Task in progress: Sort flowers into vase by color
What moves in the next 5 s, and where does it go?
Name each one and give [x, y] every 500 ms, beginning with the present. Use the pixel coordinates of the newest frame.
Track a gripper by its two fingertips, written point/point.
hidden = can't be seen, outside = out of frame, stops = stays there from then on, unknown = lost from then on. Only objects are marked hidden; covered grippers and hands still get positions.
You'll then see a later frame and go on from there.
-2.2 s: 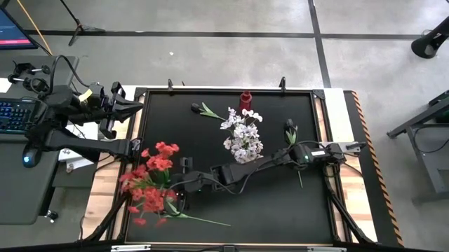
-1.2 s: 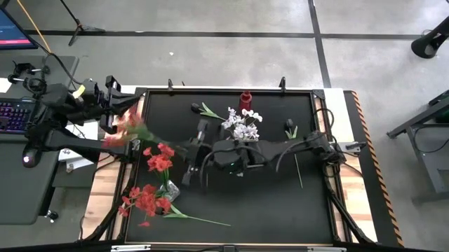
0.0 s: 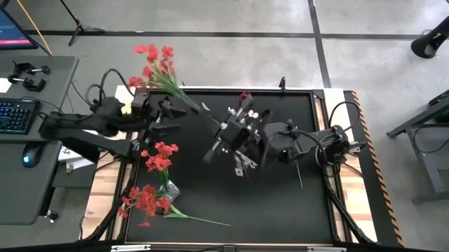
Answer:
red flower bunch: [163, 78] [143, 89] [129, 88] [126, 84] [124, 81] [124, 81] [126, 84] [124, 83] [116, 82] [104, 81] [107, 90]
left gripper: [187, 112]/[180, 127] [160, 98]/[169, 110] [155, 96]/[167, 107] [154, 95]/[164, 105] [153, 94]/[162, 102] [152, 92]/[161, 100] [151, 90]/[162, 100] [148, 88]/[161, 97] [144, 85]/[156, 93] [137, 82]/[147, 88] [136, 98]/[140, 103]
right gripper: [215, 122]/[213, 124] [193, 121]/[191, 123] [178, 119]/[176, 121] [178, 117]/[176, 119] [178, 114]/[175, 116] [177, 113]/[175, 115] [175, 112]/[173, 115] [177, 109]/[172, 115] [185, 106]/[178, 114] [199, 102]/[189, 112] [229, 115]/[206, 125]

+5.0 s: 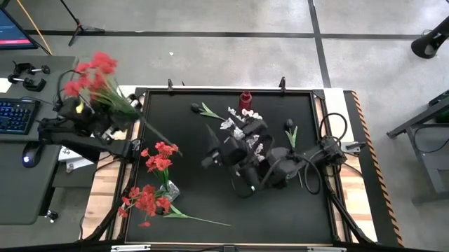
red flower bunch: [107, 90] [142, 150] [112, 137] [129, 143] [156, 157] [148, 157] [146, 157] [148, 159] [152, 166] [158, 171] [159, 173]
left gripper: [136, 98]/[140, 103] [149, 160]/[151, 165] [149, 153]/[149, 157] [156, 165]/[155, 169] [166, 170]/[165, 174] [165, 171]/[164, 175] [164, 170]/[163, 174] [163, 170]/[162, 174] [164, 177]/[163, 181] [166, 181]/[166, 186] [162, 178]/[162, 191]
right gripper: [229, 115]/[206, 125] [239, 127]/[218, 141] [222, 158]/[208, 176] [222, 198]/[214, 211] [224, 207]/[215, 219] [224, 206]/[215, 217] stops

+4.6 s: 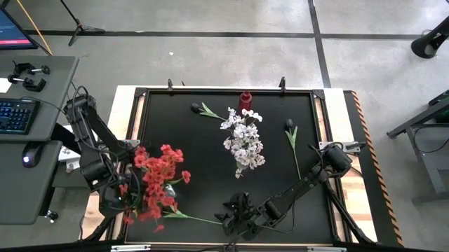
red flower bunch: [159, 172] [159, 174] [156, 179] stops
left gripper: [167, 182]/[166, 187] [161, 176]/[161, 192] [152, 165]/[148, 178] [145, 148]/[137, 161] [148, 123]/[145, 135] [185, 134]/[181, 146] [204, 89]/[201, 98] [218, 65]/[215, 70] [221, 55]/[219, 59] [219, 50]/[218, 52] [217, 46]/[216, 49]
right gripper: [223, 204]/[215, 215] [223, 204]/[215, 215] [222, 207]/[214, 218] [220, 211]/[212, 223] [222, 215]/[217, 228] [244, 180]/[242, 202] [272, 126]/[271, 145] [281, 106]/[281, 121] [283, 117]/[283, 130] [286, 126]/[287, 137] [286, 131]/[287, 138]

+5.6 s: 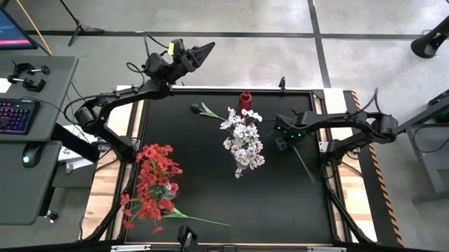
black tulip: [294, 146] [281, 111] [268, 76] [260, 55] [258, 56] [258, 63] [258, 76] [257, 83] stops
left gripper: [214, 42]/[215, 44] [211, 40]/[212, 42] [208, 38]/[210, 39] [207, 36]/[209, 38] [207, 36]/[209, 38] [206, 36]/[208, 37] [205, 35]/[207, 37] [202, 33]/[204, 35] stops
right gripper: [286, 136]/[288, 139] [275, 106]/[276, 109] [264, 76]/[264, 79] [255, 57]/[255, 60] [254, 59]/[254, 62] [254, 66]/[254, 68] [253, 73]/[250, 80] [263, 79]/[258, 88] [266, 87]/[262, 98] [259, 97]/[258, 110] [253, 107]/[255, 121]

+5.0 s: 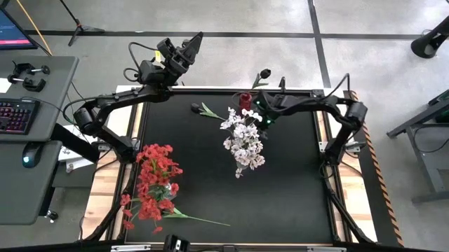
black tulip: [213, 115] [213, 115] [213, 115] [225, 123] [237, 131] [242, 135] [243, 136] [243, 136] [243, 136] [247, 135] [248, 114]
right gripper: [253, 107]/[255, 121] [245, 114]/[247, 124] [241, 122]/[243, 126] [255, 130]/[257, 134] [269, 138]/[271, 142] [276, 139]/[278, 146] [272, 133]/[274, 146] [260, 130]/[262, 143] [251, 128]/[253, 141] [252, 132]/[253, 138] [252, 115]/[252, 118]

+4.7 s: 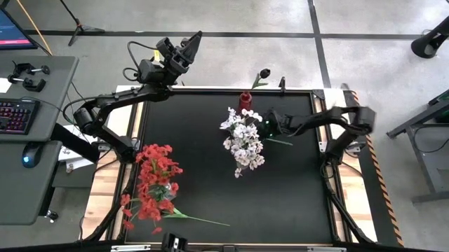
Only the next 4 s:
black tulip: [256, 83] [257, 83] [249, 79] [246, 75] [241, 75] stops
black tulip: [250, 134] [246, 100] [237, 80] [243, 64] [272, 52] [262, 48] [251, 45] [246, 48] [243, 52]
right gripper: [255, 133]/[255, 137] [250, 103]/[249, 106] [239, 85]/[239, 87] [244, 73]/[244, 76] [271, 62]/[271, 65] [261, 57]/[260, 60] [250, 52]/[249, 55] [245, 54]/[244, 56] [242, 57]/[241, 60]

